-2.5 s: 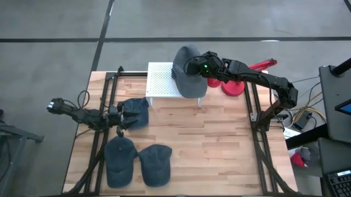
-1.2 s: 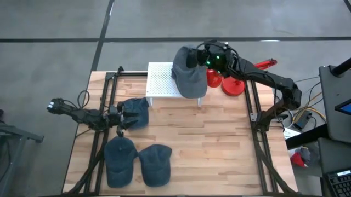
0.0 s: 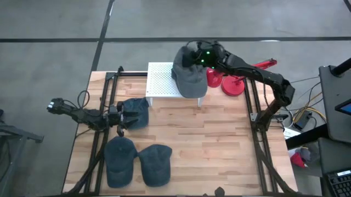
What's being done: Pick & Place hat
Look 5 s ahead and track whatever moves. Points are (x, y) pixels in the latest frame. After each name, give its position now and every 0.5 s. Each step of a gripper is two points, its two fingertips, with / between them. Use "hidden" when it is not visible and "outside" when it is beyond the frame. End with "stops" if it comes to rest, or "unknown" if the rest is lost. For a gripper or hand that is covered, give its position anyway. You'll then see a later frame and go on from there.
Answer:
robot's left gripper: (138, 113)/(139, 120) (138, 113)/(139, 119) (138, 112)/(138, 119) (139, 116)/(140, 123) (139, 122)/(140, 129) (131, 144)/(135, 149) (120, 155)/(126, 159) (119, 157)/(126, 160) (118, 159)/(124, 162) (119, 163)/(127, 164) (121, 163)/(128, 164)
robot's right gripper: (184, 55)/(186, 55) (194, 70)/(195, 69) (197, 94)/(198, 92) (206, 102)/(207, 101) (212, 105)/(212, 104) (216, 107)/(216, 106) stops

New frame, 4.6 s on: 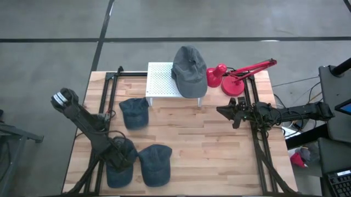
dark blue baseball cap: (120, 162) (122, 164) (124, 166) (125, 163) (126, 157) (127, 154) (126, 145) (140, 128) (147, 98) (146, 73) (149, 69)
robot's left gripper: (119, 163)/(126, 164) (122, 164)/(129, 165) (126, 164)/(127, 164) (127, 159)/(127, 159) (125, 155)/(125, 155) (126, 153)/(126, 153) (124, 146)/(124, 146) (135, 132)/(135, 132) (142, 95)/(142, 95) (143, 65)/(143, 65) (148, 63)/(148, 63)

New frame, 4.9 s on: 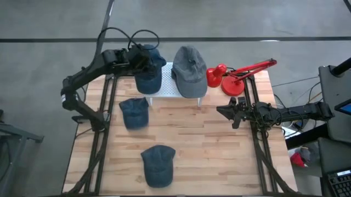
dark blue baseball cap: (149, 69) (152, 71) (156, 73) (159, 76) stops
robot's left gripper: (146, 62)/(146, 62) (154, 65)/(154, 65) (163, 66)/(163, 66) (162, 68)/(162, 68) (163, 68)/(163, 68) (163, 67)/(164, 68) (160, 66)/(165, 68) (160, 66)/(165, 68) (160, 66)/(164, 69) stops

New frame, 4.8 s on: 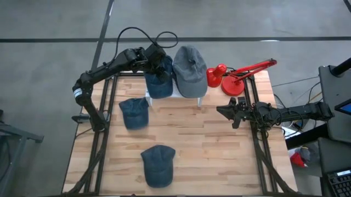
dark blue baseball cap: (135, 113) (135, 113) (135, 113) (135, 113) (135, 113) (135, 113) (135, 113) (135, 113) (135, 113) (137, 114) (134, 120)
robot's left gripper: (160, 66)/(165, 70) (159, 66)/(166, 71) (159, 65)/(166, 72) (160, 59)/(166, 66) (144, 73)/(151, 78) (137, 88)/(145, 90) (131, 107)/(140, 108) (133, 111)/(141, 110) (132, 108)/(141, 108) (135, 113)/(143, 113) (135, 120)/(137, 120)

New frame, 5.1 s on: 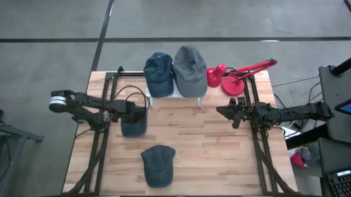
dark blue baseball cap: (133, 121) (128, 124) (125, 118) (132, 98) (142, 85) (147, 75) (152, 65) (156, 67) (159, 70) stops
robot's left gripper: (135, 121)/(136, 121) (131, 124)/(131, 124) (128, 117)/(128, 117) (133, 95)/(134, 95) (141, 81)/(141, 82) (143, 71)/(143, 71) (150, 61)/(151, 61) (157, 63)/(157, 63) (159, 67)/(160, 68) (160, 70)/(162, 70) (161, 67)/(165, 68)

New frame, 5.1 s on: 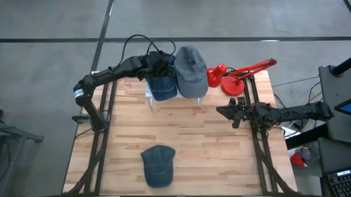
dark blue baseball cap: (158, 166) (158, 166) (158, 166) (158, 166) (158, 166) (158, 166) (158, 166) (158, 166) (159, 166) (159, 165) (157, 154)
robot's left gripper: (161, 67)/(166, 67) (159, 68)/(167, 68) (158, 67)/(166, 68) (164, 83)/(171, 85) (162, 116)/(169, 117) (160, 146)/(167, 145) (161, 156)/(168, 155) (157, 162)/(164, 161) (156, 163)/(163, 162) (159, 162)/(159, 162) (156, 151)/(157, 151)

